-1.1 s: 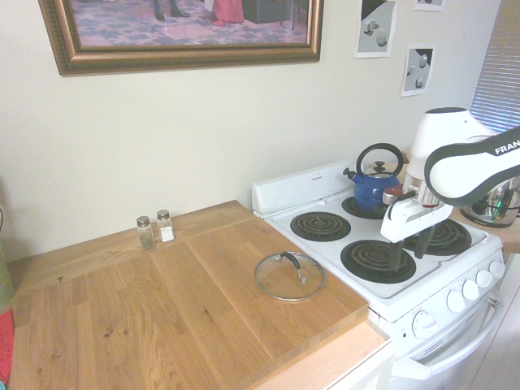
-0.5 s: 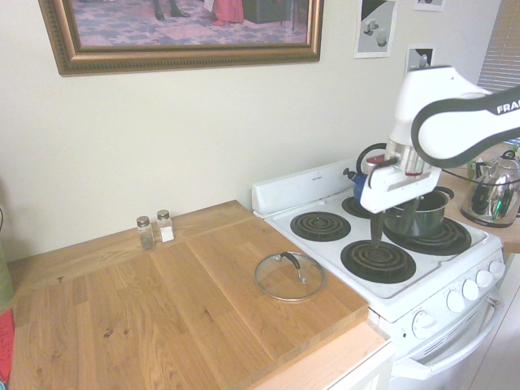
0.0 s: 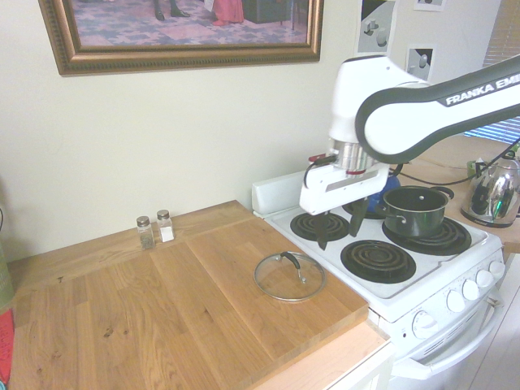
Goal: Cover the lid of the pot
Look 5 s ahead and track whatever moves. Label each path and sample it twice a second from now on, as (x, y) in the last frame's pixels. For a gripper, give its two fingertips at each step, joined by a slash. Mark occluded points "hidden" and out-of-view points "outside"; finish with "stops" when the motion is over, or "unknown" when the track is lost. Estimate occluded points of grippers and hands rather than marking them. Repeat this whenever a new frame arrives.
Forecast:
glass pot lid: (289, 275) (289, 275) (289, 275) (289, 275) (289, 275) (289, 275) (289, 275) (289, 273) (318, 216) (372, 191) (422, 176)
robot gripper: (323, 249)/(353, 236) (288, 268)/(318, 254) (278, 270)/(308, 257) (274, 269)/(304, 255) (275, 274)/(305, 260) (279, 272)/(299, 264) (286, 271)/(297, 266) (289, 268)/(297, 265) (319, 208)/(328, 205) (373, 183)/(381, 181) (422, 169)/(430, 168)

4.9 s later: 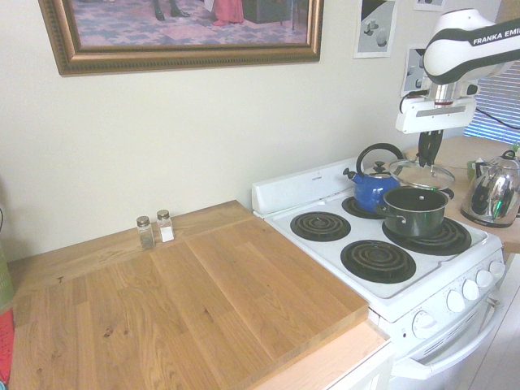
glass pot lid: (422, 174) (421, 193) (419, 196) stops
robot gripper: (422, 167)/(430, 165) (421, 186)/(428, 185) (418, 188)/(425, 188) (414, 189)/(421, 188) (414, 190)/(422, 189) (418, 191)/(426, 189) (420, 191)/(427, 189) (419, 192)/(426, 191) stops

